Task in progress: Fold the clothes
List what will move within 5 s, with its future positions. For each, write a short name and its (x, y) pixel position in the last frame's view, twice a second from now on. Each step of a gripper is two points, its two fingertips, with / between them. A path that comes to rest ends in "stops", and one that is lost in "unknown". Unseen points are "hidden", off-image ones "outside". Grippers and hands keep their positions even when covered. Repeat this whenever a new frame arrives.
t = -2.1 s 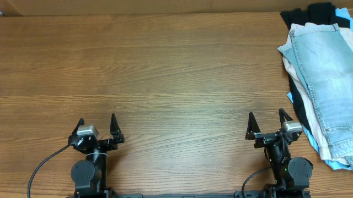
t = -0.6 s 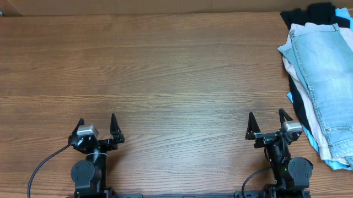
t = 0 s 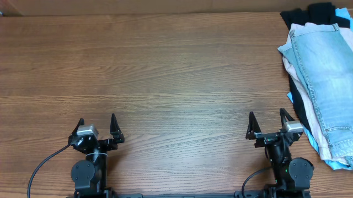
light blue denim shorts: (328, 83) (328, 83) (328, 83) (328, 83) (328, 83) (328, 83) (328, 83) (328, 80) (308, 77) (247, 84) (197, 96)
robot's left gripper: (84, 119)/(113, 114) (84, 111)/(115, 111) (83, 90)/(115, 88) (102, 91)/(127, 87) (109, 86)/(132, 83) (108, 80)/(131, 77) (108, 80)/(131, 77) (112, 78)/(133, 76) (112, 57)/(133, 56) (83, 59)/(106, 54) (72, 62)/(98, 56)
robot's right gripper: (250, 113)/(279, 109) (255, 113)/(289, 106) (257, 94)/(290, 89) (238, 90)/(261, 94) (334, 116)/(340, 145) (335, 133)/(337, 160) (332, 143)/(332, 154) (330, 129)/(330, 129) (300, 97)/(300, 97) (194, 99)/(196, 99) (154, 137)/(169, 134)

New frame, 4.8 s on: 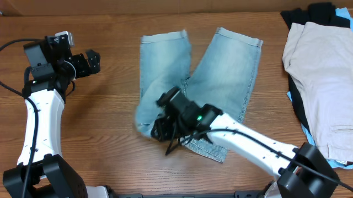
light blue denim shorts: (200, 95) (193, 98) (193, 98) (193, 98) (193, 98) (193, 98) (188, 95) (172, 90) (172, 90) (173, 91) (180, 96)
robot's left gripper: (74, 62)/(98, 56) (94, 50)/(120, 51) (130, 57)/(151, 60) (136, 64)/(150, 64) (134, 68)/(148, 69) (139, 69)/(142, 69) (123, 65)/(123, 65) (86, 50)/(105, 53) (96, 43)/(122, 47) (113, 41)/(139, 45) (131, 35)/(156, 41)
robot's right gripper: (153, 134)/(161, 132) (184, 112)/(203, 113) (213, 105)/(233, 109) (215, 104)/(236, 107) (215, 104)/(236, 107) (215, 104)/(236, 107) (215, 103)/(236, 107) (215, 103)/(237, 107) (211, 123)/(228, 126) (206, 142)/(217, 144) (230, 144)/(231, 144)

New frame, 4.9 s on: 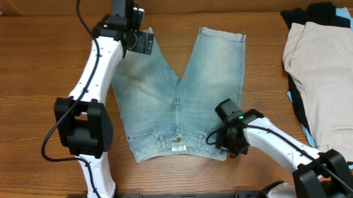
light blue denim shorts: (178, 96) (186, 93) (190, 90) (183, 89) (174, 89) (164, 88) (142, 99) (124, 107) (124, 107) (124, 107) (146, 96)
robot's left gripper: (125, 38)/(150, 43) (167, 26)/(189, 38) (182, 37)/(201, 49) (194, 51)/(200, 54) (187, 55)/(187, 55) (148, 60)/(149, 60) (100, 85)/(106, 84) (99, 90)/(104, 89) (98, 72)/(120, 68) (94, 56)/(119, 52) (95, 55)/(119, 51)
robot's right gripper: (226, 147)/(227, 148) (247, 129)/(247, 130) (256, 97)/(271, 109) (258, 94)/(272, 105) (258, 94)/(272, 105) (253, 92)/(268, 102) (224, 83)/(239, 89) (209, 76)/(224, 78) (200, 70)/(214, 72) (199, 78)/(206, 80) (214, 66)/(214, 66)

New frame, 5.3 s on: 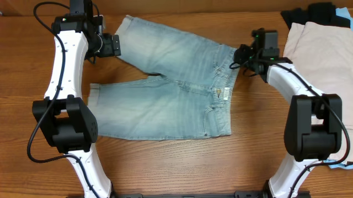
robot's left gripper: (95, 55)/(119, 51) (92, 62)/(116, 57) (85, 73)/(114, 64) (78, 106)/(105, 90) (89, 134)/(107, 112) (89, 137)/(104, 120) (98, 127)/(98, 126) (98, 127)/(98, 127) (98, 127)/(98, 126) (95, 129)/(99, 123) (79, 134)/(88, 116)
robot's right gripper: (236, 52)/(241, 54) (234, 54)/(258, 64) (228, 84)/(256, 93) (226, 107)/(254, 123) (215, 117)/(240, 132) (206, 124)/(231, 136) (207, 128)/(228, 138) (222, 127)/(231, 133) (227, 130)/(228, 131) (220, 127)/(230, 133) (217, 125)/(233, 134)

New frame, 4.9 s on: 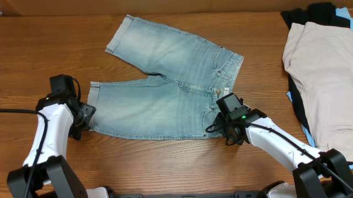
light blue denim shorts: (167, 85) (167, 85) (167, 85) (167, 85) (167, 85) (169, 86) (171, 86) (173, 85) (180, 76) (188, 72) (191, 71)
robot's left gripper: (79, 133)/(88, 116) (86, 141)/(91, 124) (87, 137)/(90, 124) (86, 125)/(88, 121) (87, 122)/(88, 122) (84, 98)/(84, 98) (60, 74)/(60, 74) (88, 62)/(88, 62) (119, 29)/(120, 29) (130, 27)/(134, 26) (119, 30)/(139, 20)
robot's right gripper: (217, 125)/(233, 134) (216, 126)/(233, 134) (216, 126)/(232, 134) (216, 126)/(232, 134) (219, 132)/(226, 134) (234, 119)/(235, 120) (236, 118)/(237, 118) (233, 130)/(233, 130) (244, 92)/(246, 94) (255, 76)/(257, 79) (262, 64)/(278, 82)

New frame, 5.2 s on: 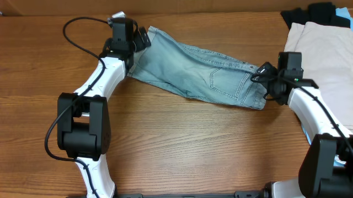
robot's left gripper: (120, 41)/(142, 32) (128, 51)/(146, 49) (133, 55)/(146, 54) (137, 60)/(137, 60) (125, 79)/(125, 79) (110, 80)/(134, 78) (116, 45)/(138, 44) (124, 53)/(145, 54) (135, 48)/(136, 48) (137, 25)/(137, 25) (117, 52)/(140, 52)
robot's right gripper: (259, 72)/(277, 90) (258, 76)/(279, 94) (258, 76)/(279, 93) (258, 76)/(279, 93) (258, 80)/(279, 97) stops

